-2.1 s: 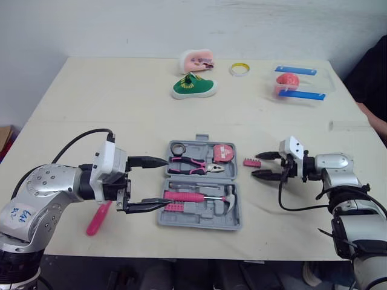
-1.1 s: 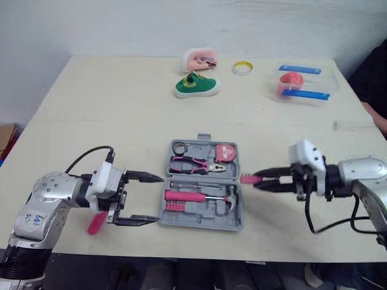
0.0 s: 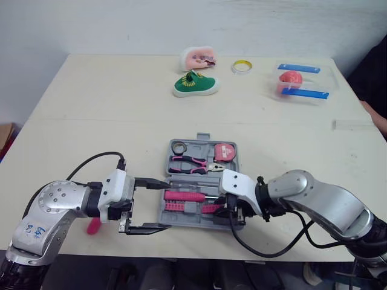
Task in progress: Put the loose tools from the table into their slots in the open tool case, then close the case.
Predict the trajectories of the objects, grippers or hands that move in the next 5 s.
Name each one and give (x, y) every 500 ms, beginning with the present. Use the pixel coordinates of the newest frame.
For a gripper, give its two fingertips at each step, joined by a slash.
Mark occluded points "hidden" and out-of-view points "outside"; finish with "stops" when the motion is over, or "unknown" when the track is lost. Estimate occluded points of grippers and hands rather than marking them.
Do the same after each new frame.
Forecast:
left gripper: (171, 186)/(172, 226) (170, 185)/(171, 224) (169, 184)/(171, 223) (168, 183)/(171, 221) (168, 179)/(171, 215) (168, 181)/(171, 217) (160, 178)/(165, 213) (122, 167)/(135, 195) (6, 180)/(38, 192) (32, 183)/(61, 196) (84, 210)/(109, 219)
right gripper: (213, 202)/(213, 213) (213, 196)/(215, 214) (213, 189)/(216, 216) (212, 183)/(218, 217) (208, 200)/(211, 204) (211, 201)/(212, 205) (218, 200)/(219, 204) (261, 171)/(260, 176) (360, 166)/(340, 188) (320, 161)/(305, 187) (242, 169)/(241, 210)

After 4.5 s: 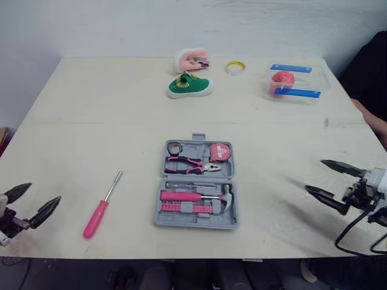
pink-handled screwdriver: (105, 205) (105, 205) (107, 200) (132, 189) (156, 195) (178, 205) (201, 216) stops
left gripper: (32, 183)/(61, 196) (84, 210)/(109, 219) (97, 206)/(110, 210) (127, 188)/(134, 196) (148, 192)/(153, 201) (167, 202)/(170, 210) (185, 211)/(186, 220) (191, 212)/(192, 220) (197, 213)/(197, 220) (203, 214)/(203, 221) (203, 215)/(203, 220)
right gripper: (320, 161)/(305, 187) (242, 169)/(241, 210) (242, 175)/(239, 215) (256, 177)/(252, 215) (262, 182)/(257, 220) (265, 188)/(259, 226) (268, 193)/(262, 232) (268, 193)/(261, 231) (267, 193)/(261, 230) (267, 193)/(260, 230) (267, 188)/(258, 223)

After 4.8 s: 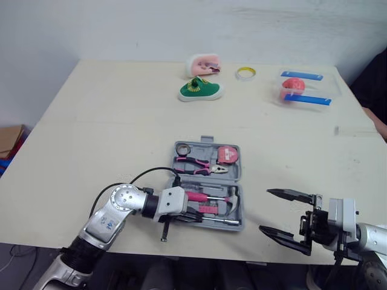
pink screwdriver bit holder: (209, 209) (209, 209) (209, 209) (208, 205) (208, 201) (208, 199) (207, 197) (207, 197) (207, 197) (206, 196) (207, 189)
pink-handled screwdriver: (201, 218) (201, 218) (201, 218) (200, 214) (199, 210) (199, 207) (199, 206) (198, 205) (198, 205) (198, 204) (199, 197)
grey plastic tool case: (204, 185) (204, 185) (204, 185) (204, 182) (203, 178) (204, 176) (202, 174) (202, 174) (202, 174) (201, 173) (204, 163)
left gripper: (203, 214)/(203, 221) (204, 216)/(203, 220) (175, 175)/(173, 179) (174, 172)/(172, 176) (173, 170)/(172, 173) (154, 163)/(159, 172) (147, 144)/(163, 156) (165, 148)/(173, 151) (170, 152)/(175, 151) (172, 153)/(178, 150) (174, 144)/(177, 141)
right gripper: (266, 190)/(259, 227) (268, 184)/(256, 216) (267, 187)/(264, 195) (252, 180)/(250, 186) (236, 173)/(237, 176) (253, 169)/(250, 177) (251, 159)/(249, 164) (238, 154)/(237, 157) (232, 158)/(231, 161) (232, 154)/(231, 158) (236, 146)/(235, 150)

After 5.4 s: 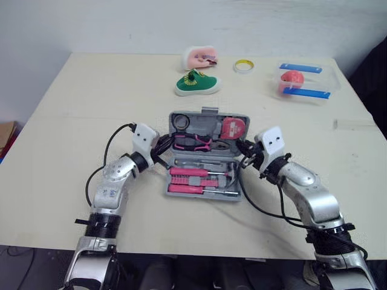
grey plastic tool case: (207, 156) (203, 170) (199, 180) (200, 180) (202, 180) (197, 175) (198, 170) (202, 170) (202, 170) (201, 170) (198, 170)
left gripper: (171, 135)/(175, 137) (161, 146)/(167, 153) (112, 159)/(122, 168) (144, 156)/(149, 162) (175, 153)/(177, 156) (167, 159)/(167, 163) (170, 170)/(169, 173) (184, 143)/(185, 146) (206, 155)/(207, 158) (218, 163)/(219, 166) (216, 163)/(216, 166)
right gripper: (241, 140)/(236, 142) (244, 153)/(233, 159) (282, 169)/(273, 181) (257, 187)/(253, 195) (233, 205)/(232, 209) (221, 189)/(221, 192) (224, 170)/(223, 173) (248, 179)/(247, 182) (234, 180)/(234, 183) (224, 180)/(223, 182) (217, 181)/(217, 184)

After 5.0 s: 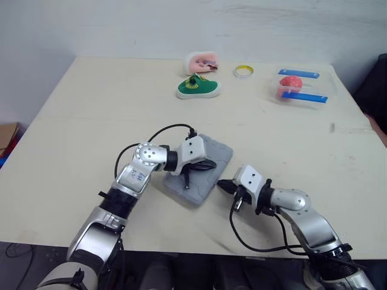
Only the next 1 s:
left gripper: (216, 163)/(216, 166) (210, 166)/(211, 169) (201, 160)/(201, 163)
right gripper: (217, 181)/(217, 184) (213, 182)/(212, 185) (232, 182)/(232, 185)

